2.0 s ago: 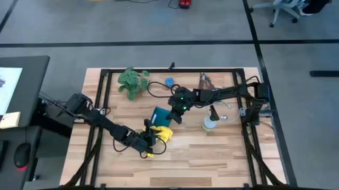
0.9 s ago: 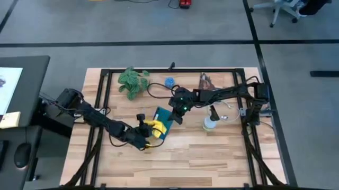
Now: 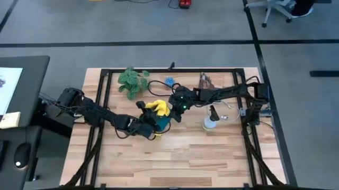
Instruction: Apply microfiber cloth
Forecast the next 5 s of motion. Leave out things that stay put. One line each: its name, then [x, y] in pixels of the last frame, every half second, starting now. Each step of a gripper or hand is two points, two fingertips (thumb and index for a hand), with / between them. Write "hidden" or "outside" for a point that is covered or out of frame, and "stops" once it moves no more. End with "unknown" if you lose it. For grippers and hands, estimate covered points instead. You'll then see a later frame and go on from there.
yellow microfiber cloth: [158, 108] [155, 123] [147, 126] [155, 125] [166, 132] [163, 137] stops
tablet with teal back: [161, 119] [162, 122] [163, 119] [169, 116] [172, 109] [169, 114] [167, 116] [164, 120] [159, 125] [157, 130] [157, 132]
left gripper: [157, 106]/[158, 110] [154, 121]/[155, 124] [145, 124]/[147, 127] [151, 124]/[152, 127] [163, 127]/[164, 134] [158, 123]/[159, 134] [155, 116]/[156, 126] [157, 118]/[157, 126] [151, 125]/[152, 130] [150, 130]/[152, 133] [152, 128]/[154, 134]
right gripper: [167, 116]/[168, 117] [168, 117]/[169, 119] [170, 116]/[171, 118] [178, 115]/[179, 116] [181, 109]/[182, 111] [177, 113]/[177, 115] [174, 115]/[175, 117] [174, 114]/[174, 118] [175, 108]/[174, 116] [175, 105]/[174, 115] [177, 105]/[176, 115]

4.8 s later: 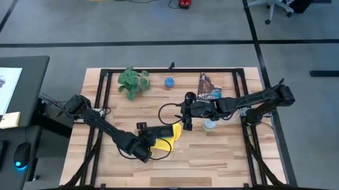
left gripper: [154, 131]/[156, 134] [149, 124]/[150, 135] [133, 111]/[135, 117] [130, 109]/[132, 115] [131, 110]/[133, 115] [134, 112]/[135, 117] [136, 112]/[136, 118] [137, 108]/[138, 113] [137, 105]/[138, 110] [135, 105]/[136, 109] [134, 105]/[134, 109]
right gripper: [175, 106]/[174, 115] [180, 105]/[179, 115] [204, 92]/[203, 101] [216, 99]/[216, 106] [216, 109]/[217, 115] [214, 114]/[215, 120] stops

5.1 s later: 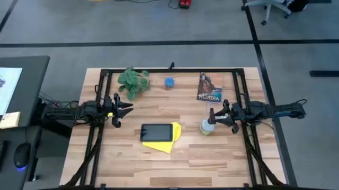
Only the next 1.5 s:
human hand: outside [36, 177]/[16, 166] [31, 162]/[11, 153] [32, 161]/[16, 149]

